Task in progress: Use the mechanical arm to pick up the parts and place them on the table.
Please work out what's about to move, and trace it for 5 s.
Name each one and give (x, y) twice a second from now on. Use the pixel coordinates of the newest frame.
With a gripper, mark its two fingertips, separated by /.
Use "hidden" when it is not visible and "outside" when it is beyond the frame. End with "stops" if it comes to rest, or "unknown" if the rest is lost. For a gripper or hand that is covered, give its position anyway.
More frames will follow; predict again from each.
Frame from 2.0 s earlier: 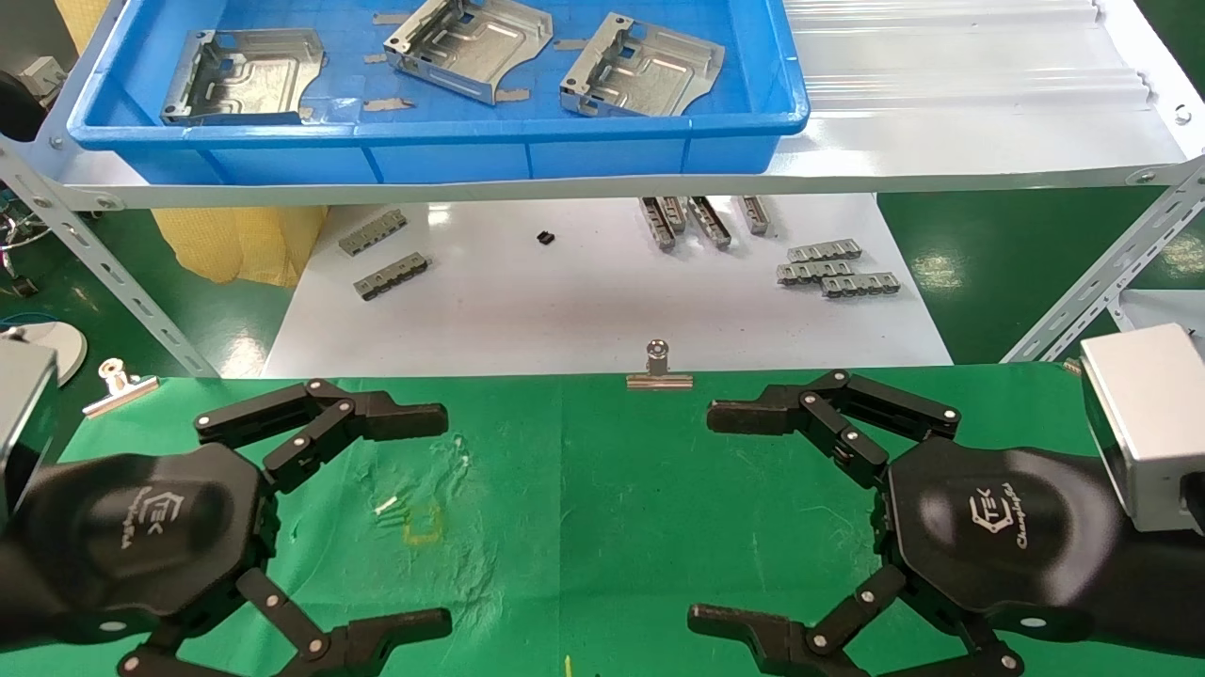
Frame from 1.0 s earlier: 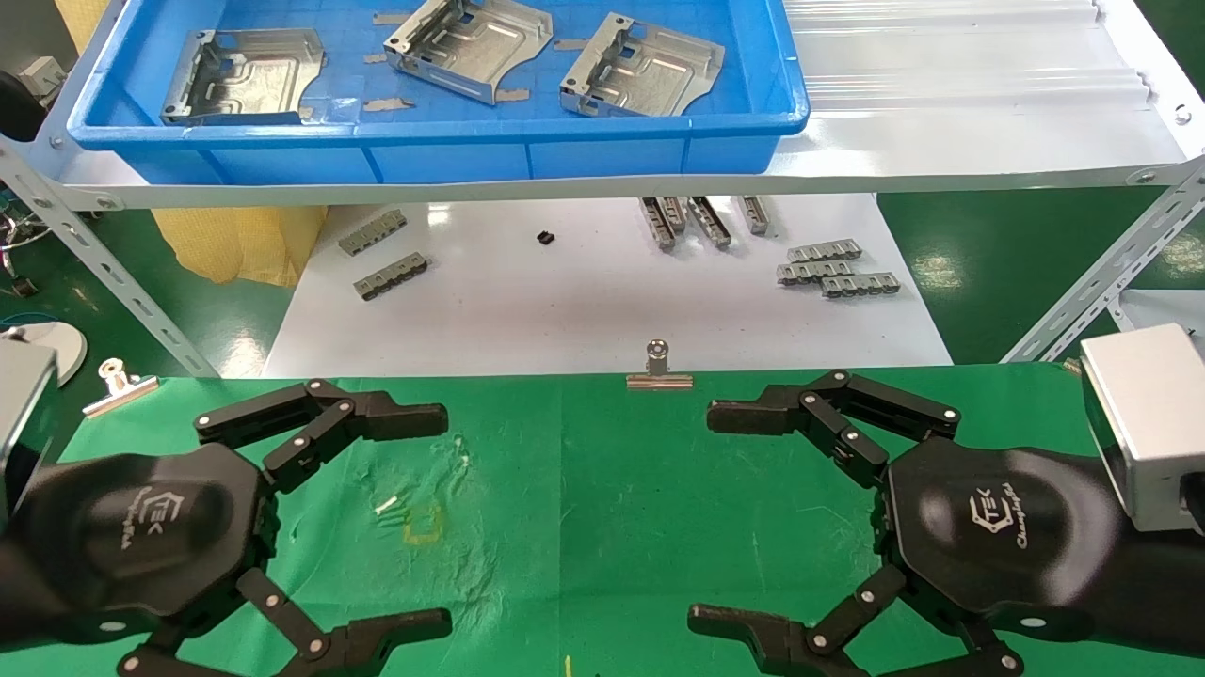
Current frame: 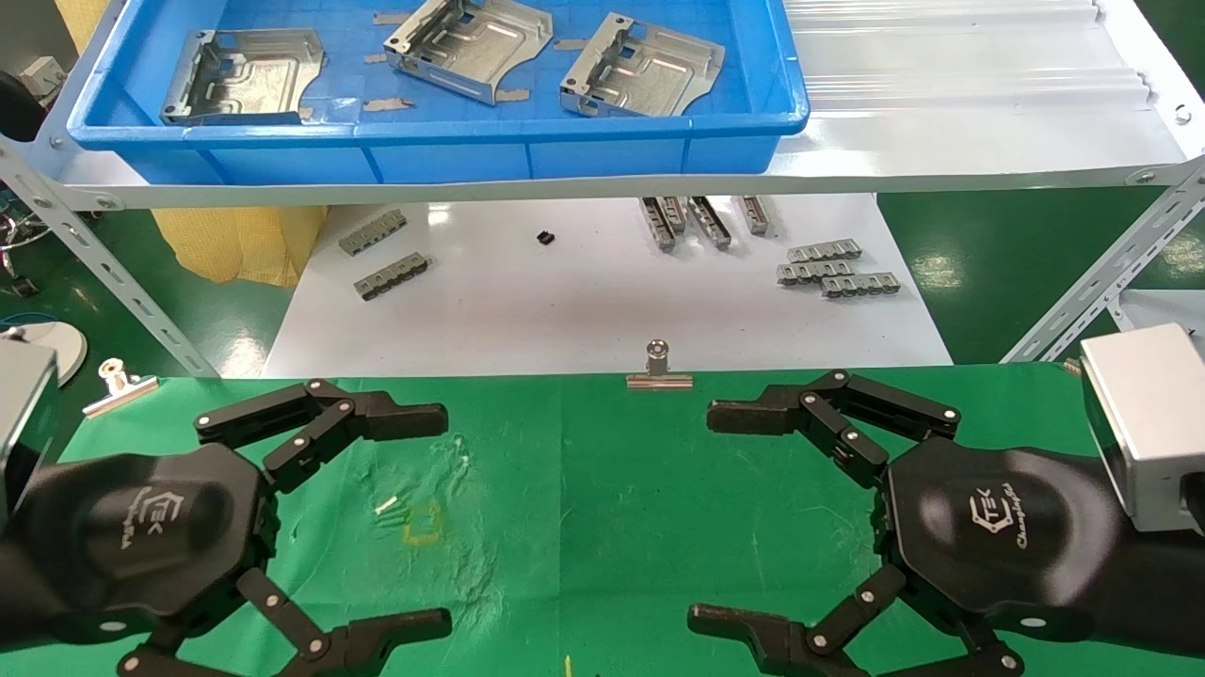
robot's left gripper: (445, 596)/(441, 429) (445, 596)/(441, 429) (445, 596)/(441, 429) (445, 596)/(441, 429) (445, 596)/(441, 429) (441, 539)/(431, 382) (464, 139)/(414, 49) outside outside (459, 4)/outside (462, 10)/outside
robot's right gripper: (704, 625)/(708, 421) (704, 625)/(708, 421) (700, 619)/(705, 424) (684, 588)/(689, 444) (669, 540)/(672, 481) (667, 516)/(668, 502) (667, 514)/(668, 504) (667, 514)/(668, 504) (667, 514)/(668, 504) (668, 530)/(670, 490) (678, 574)/(683, 454)

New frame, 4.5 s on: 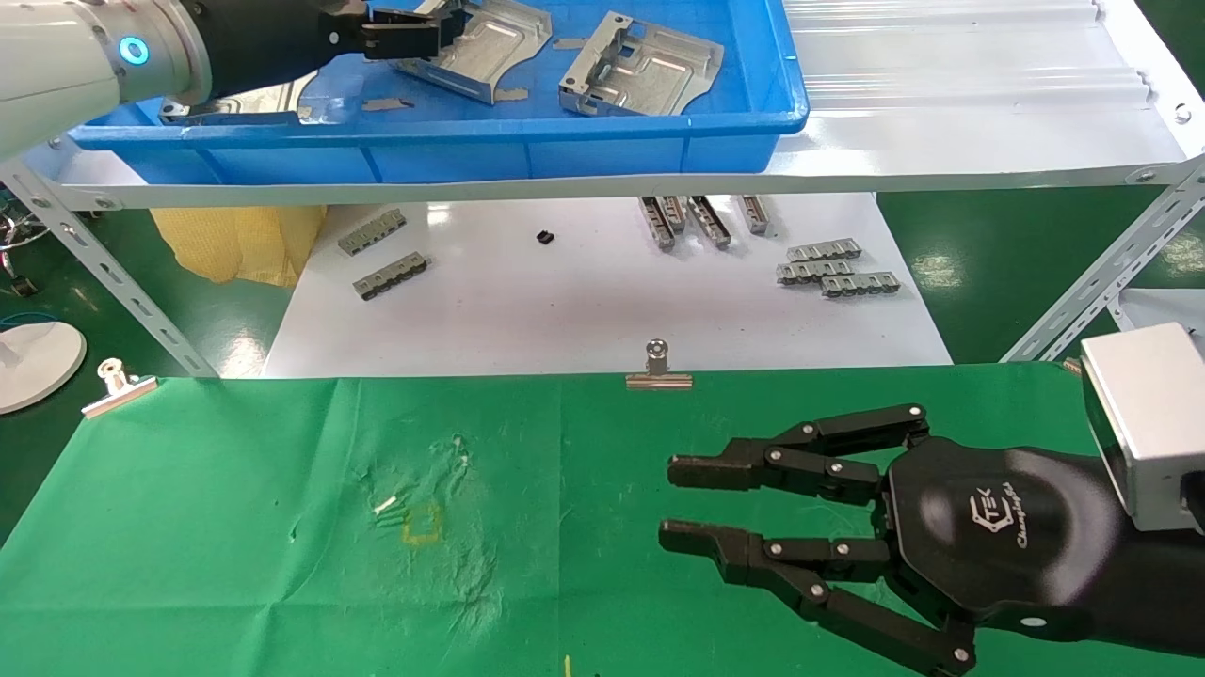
stamped silver metal bracket: (469, 47) (470, 47) (470, 47) (487, 38) (529, 15) (487, 274) (447, 464) (432, 507) stops
robot's left gripper: (459, 4)/outside (462, 10)/outside (455, 14)/outside outside outside (488, 199)/(485, 182) (463, 422)/(464, 408) (443, 465)/(444, 452) (447, 468)/(446, 443) (439, 468)/(431, 414) (443, 463)/(428, 383)
robot's right gripper: (668, 530)/(670, 490) (678, 574)/(683, 454) (696, 613)/(701, 428) (704, 624)/(707, 421) stops

